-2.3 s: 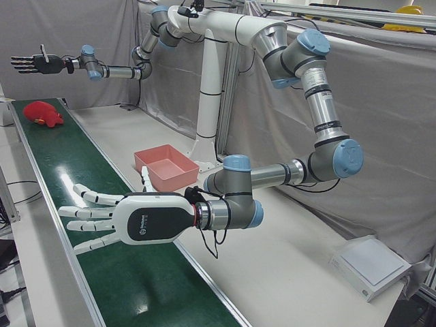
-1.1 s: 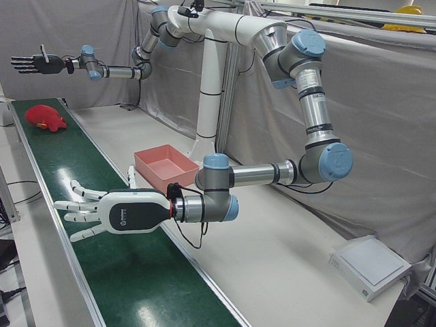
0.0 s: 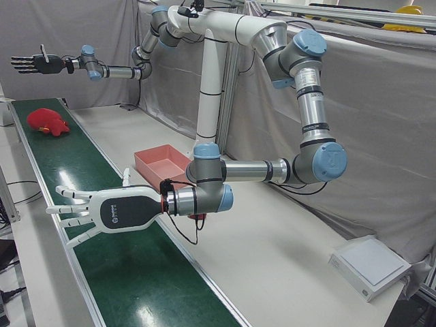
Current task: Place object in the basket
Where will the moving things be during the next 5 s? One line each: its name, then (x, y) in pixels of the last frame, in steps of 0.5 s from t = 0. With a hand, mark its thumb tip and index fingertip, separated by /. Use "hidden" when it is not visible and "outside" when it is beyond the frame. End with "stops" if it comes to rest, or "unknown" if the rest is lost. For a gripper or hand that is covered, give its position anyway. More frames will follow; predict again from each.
red plush toy: (47, 121) (48, 124) (50, 126) (51, 128) (52, 130) (53, 132) (55, 134) (56, 136) (57, 138) (59, 140) (60, 142)
right robot hand: (127, 170)/(57, 188) (126, 168)/(57, 187) (126, 167)/(57, 186) (126, 163)/(57, 183) (126, 163)/(57, 182) (126, 162)/(57, 181) (126, 161)/(57, 180) (126, 158)/(58, 177) (127, 156)/(58, 174) stops

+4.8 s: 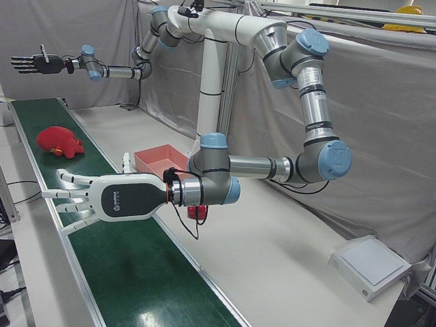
red plush toy: (59, 141) (61, 144) (63, 147) (64, 149) (66, 152) (67, 155) (69, 157) (71, 160) (73, 163) (75, 167) (77, 171)
right robot hand: (127, 154)/(58, 171) (127, 153)/(58, 171) (127, 153)/(58, 170) (127, 153)/(58, 170) (126, 154)/(58, 169) (120, 160)/(57, 169) (117, 165)/(55, 169) (121, 162)/(55, 170) (126, 159)/(55, 171) (124, 158)/(56, 167) (124, 156)/(57, 162)

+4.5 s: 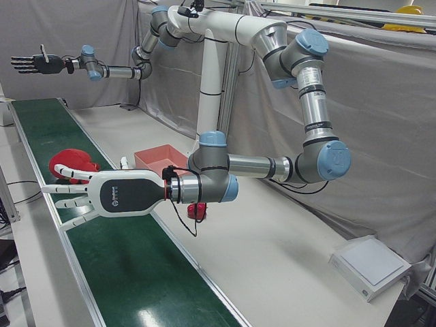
red plush toy: (75, 168) (77, 171) (80, 174) (82, 178) (85, 182) (87, 186) (90, 190) (92, 194) (95, 198) (98, 202) (100, 205)
right robot hand: (124, 158)/(56, 166) (124, 156)/(57, 161) (124, 156)/(59, 160) (122, 162)/(60, 166) (121, 166)/(60, 171) (121, 167)/(60, 173) (120, 169)/(61, 175) (119, 172)/(62, 177) (120, 174)/(63, 179) (119, 176)/(65, 182) (116, 183)/(69, 192)

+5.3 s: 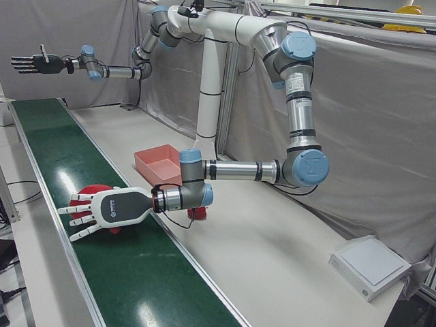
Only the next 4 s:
red plush toy: (102, 207) (110, 192) (126, 176) (144, 161) (161, 146) (165, 151) (165, 161) (166, 168) (166, 170)
right robot hand: (114, 187)/(72, 197) (119, 176)/(82, 186) (133, 162)/(100, 171) (149, 148)/(120, 155) (165, 134)/(140, 140) (168, 136)/(145, 139) (168, 141)/(146, 143) (171, 137)/(147, 140) (176, 121)/(145, 131)

